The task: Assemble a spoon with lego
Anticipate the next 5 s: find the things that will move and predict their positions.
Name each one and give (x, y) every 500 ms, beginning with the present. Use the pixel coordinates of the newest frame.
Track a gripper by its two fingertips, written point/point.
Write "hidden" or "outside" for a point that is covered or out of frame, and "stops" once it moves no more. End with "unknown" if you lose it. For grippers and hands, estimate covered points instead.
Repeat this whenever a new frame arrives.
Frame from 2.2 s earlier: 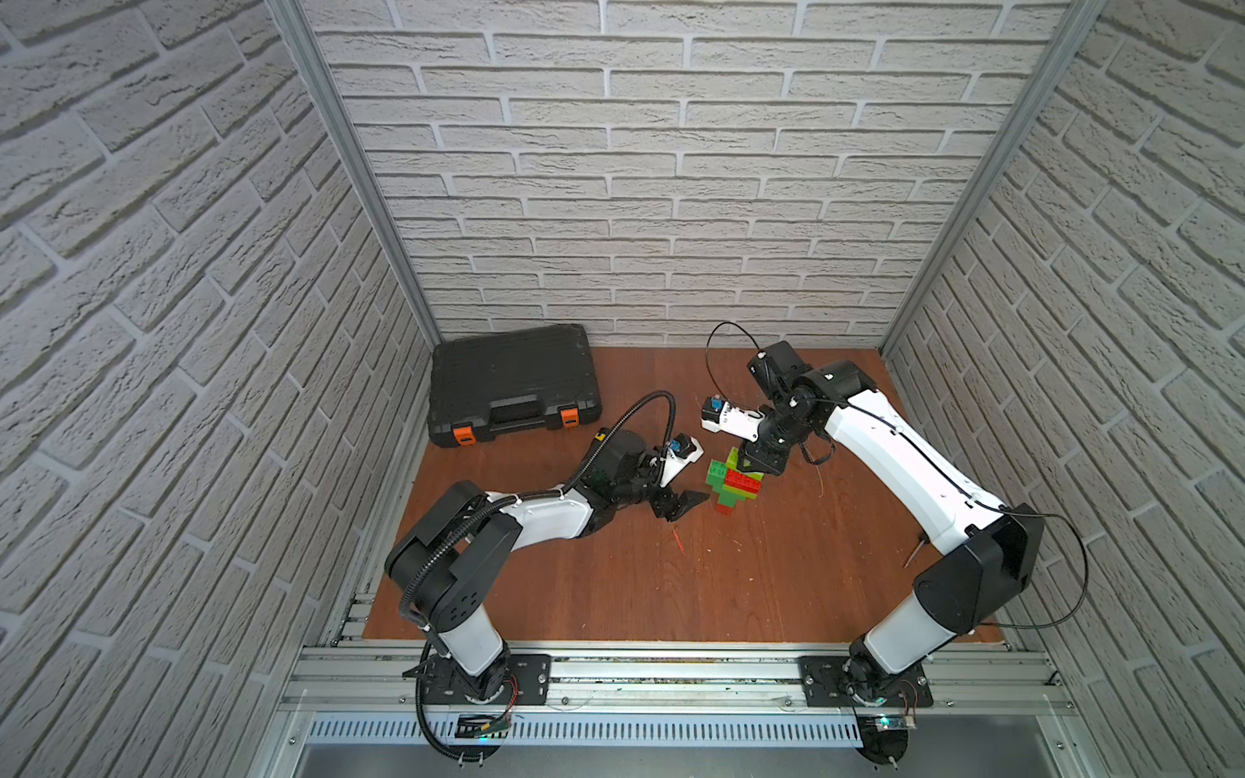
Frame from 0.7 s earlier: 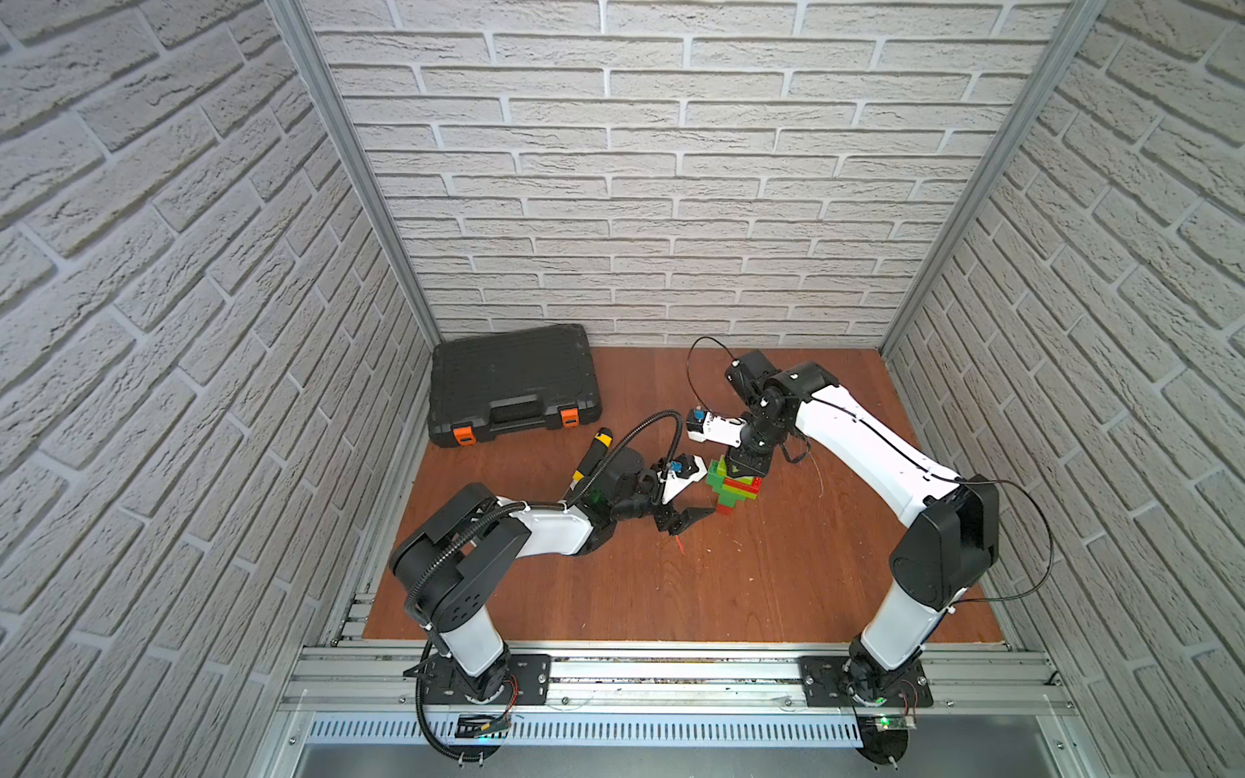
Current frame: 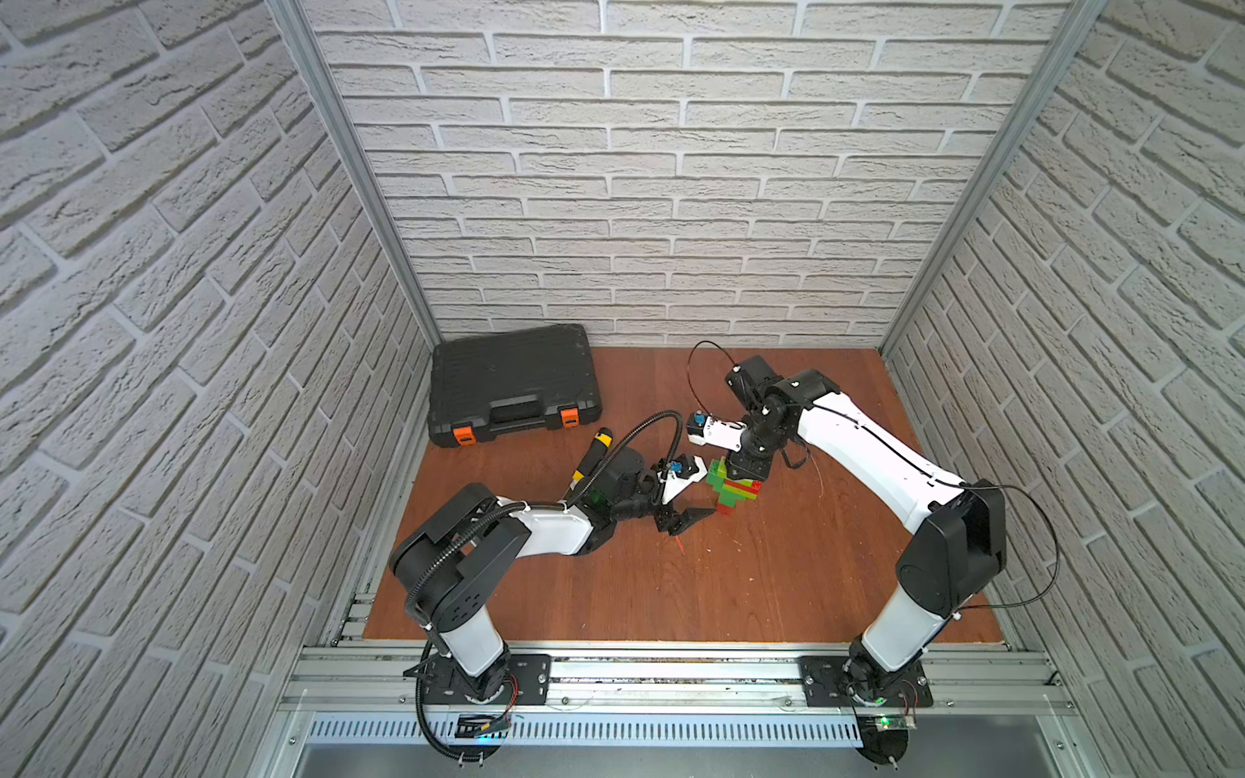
robot's left gripper: (699, 476)/(714, 512) (699, 478)/(712, 514) (697, 477)/(711, 513) (664, 463)/(683, 497) (605, 447)/(635, 467) (587, 463)/(614, 481) (598, 464)/(618, 477) (612, 476)/(623, 484) (631, 511)/(646, 531) (537, 464)/(569, 474) (527, 463)/(559, 469)
robot's right gripper: (733, 479)/(737, 465) (730, 478)/(735, 464) (730, 492)/(738, 470) (728, 489)/(742, 455) (724, 470)/(741, 433) (728, 467)/(745, 431) (729, 464)/(746, 428) (731, 465)/(747, 427) (730, 491)/(739, 446) (680, 516)/(673, 471) (644, 537)/(631, 504)

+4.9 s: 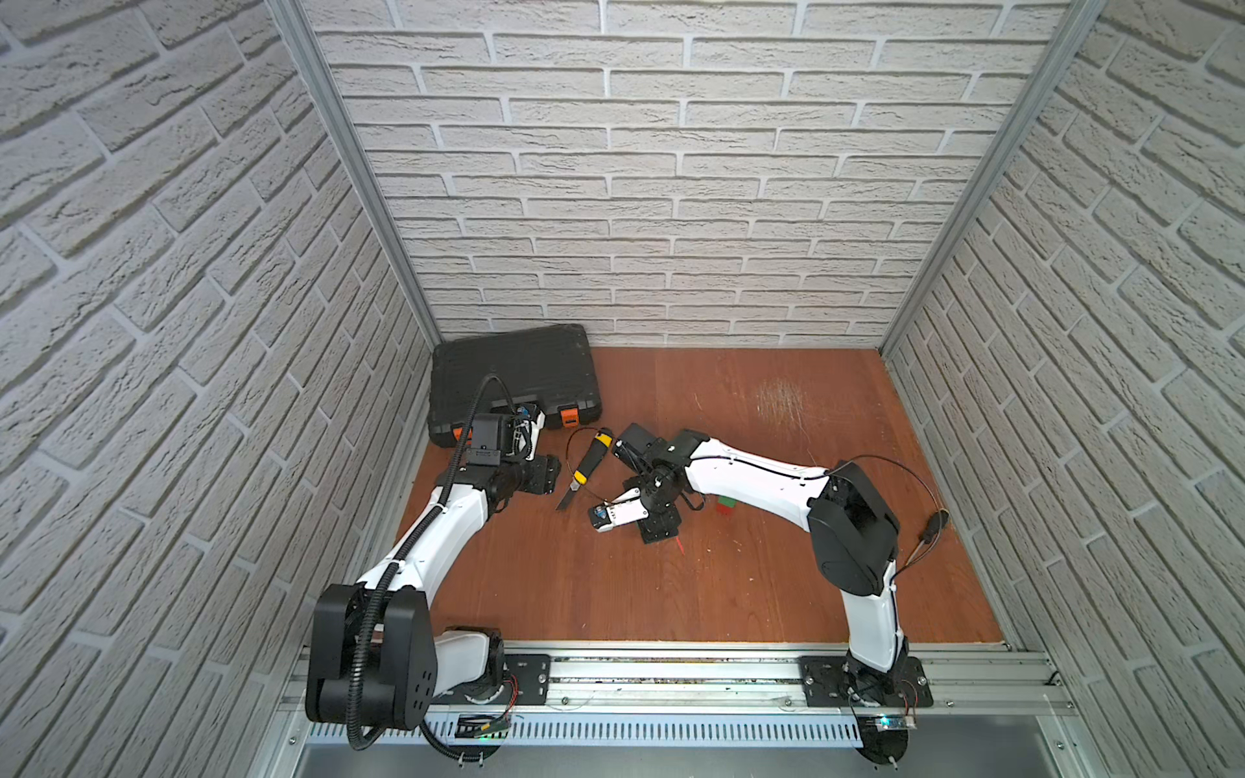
robot's left gripper: (526, 462)/(559, 468) (529, 467)/(561, 472) (532, 470)/(563, 475) (536, 469)/(566, 474) (620, 457)/(646, 478) (674, 460)/(696, 487) (683, 461)/(703, 490) stops
robot's right gripper: (647, 540)/(634, 504) (641, 527)/(632, 502) (645, 526)/(638, 510) (641, 517)/(637, 503) (720, 448)/(723, 431) (746, 470)/(751, 456) stops

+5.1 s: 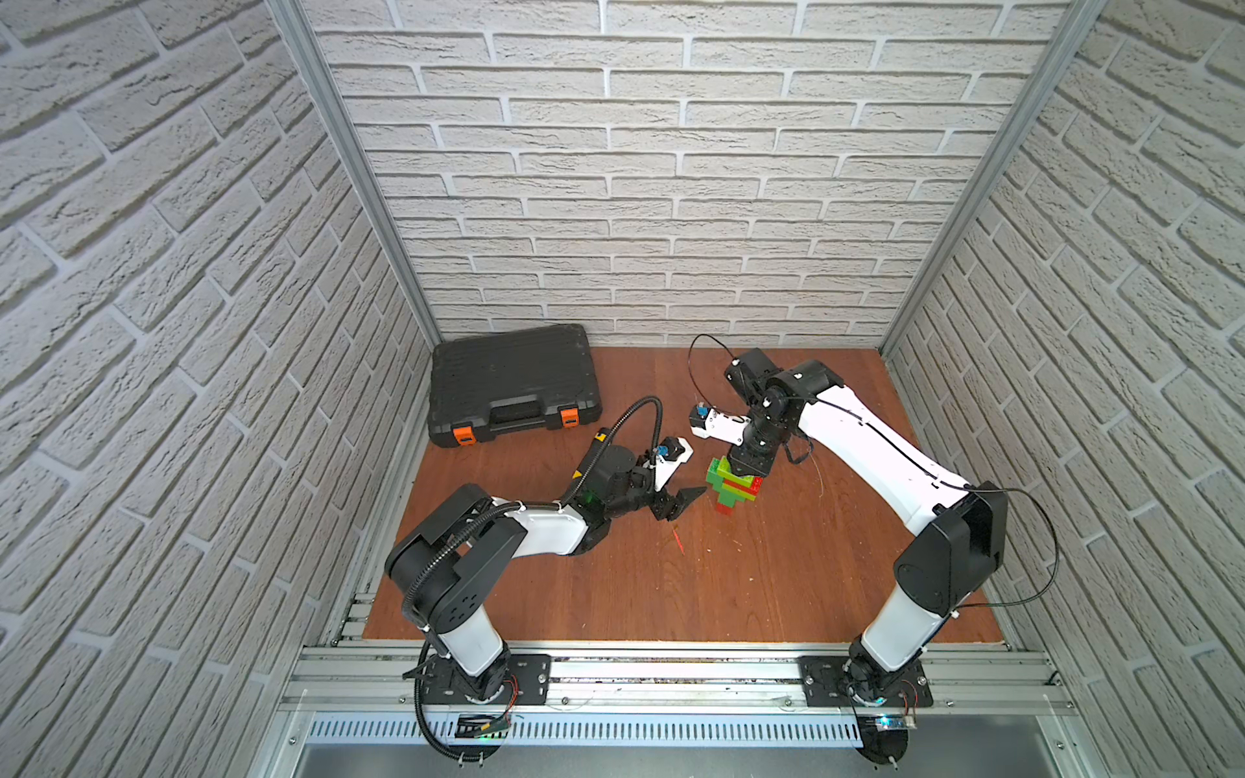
green, lime and red lego assembly: (733, 482) (733, 482) (733, 482) (725, 480) (691, 470) (666, 484) (670, 455) (670, 447) (666, 457) (665, 464) (670, 469)
robot's left gripper: (685, 461)/(705, 490) (684, 462)/(704, 491) (683, 460)/(703, 490) (678, 455)/(699, 484) (627, 404)/(654, 424) (610, 414)/(638, 426) (609, 419)/(637, 429) (621, 423)/(648, 430) (628, 425)/(655, 429) (639, 429)/(668, 431) (643, 467)/(672, 467)
robot's right gripper: (737, 473)/(742, 460) (736, 474)/(741, 461) (733, 486)/(740, 470) (727, 489)/(734, 477) (692, 475)/(698, 470) (672, 488)/(673, 488) (676, 451)/(676, 453) (673, 445)/(673, 447) (672, 453)/(673, 457) (679, 442)/(694, 446) (706, 433)/(731, 432)

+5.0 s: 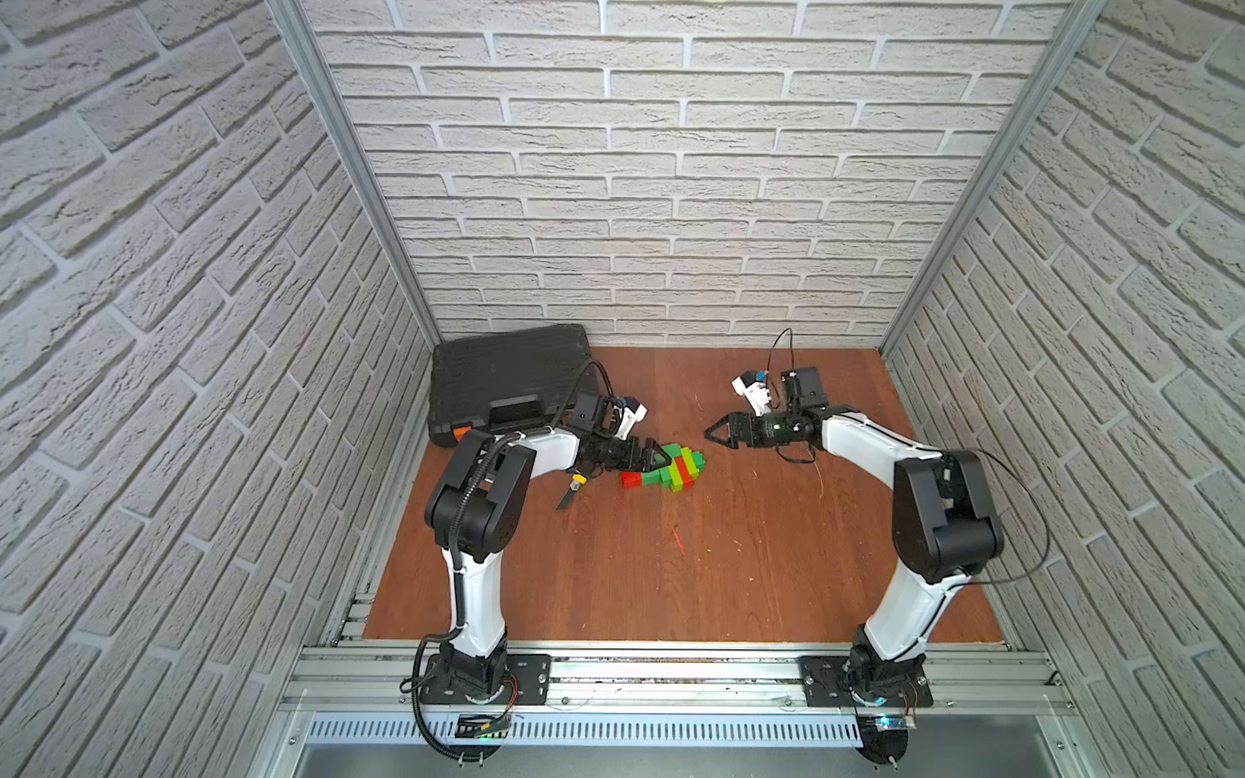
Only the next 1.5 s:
robot's left gripper: (643, 462)/(671, 463) (655, 489)/(688, 494) (472, 446)/(519, 438) (479, 460)/(524, 458)
robot's right gripper: (705, 435)/(729, 435) (738, 443)/(773, 438) (806, 467)/(855, 472) (786, 456)/(832, 457)

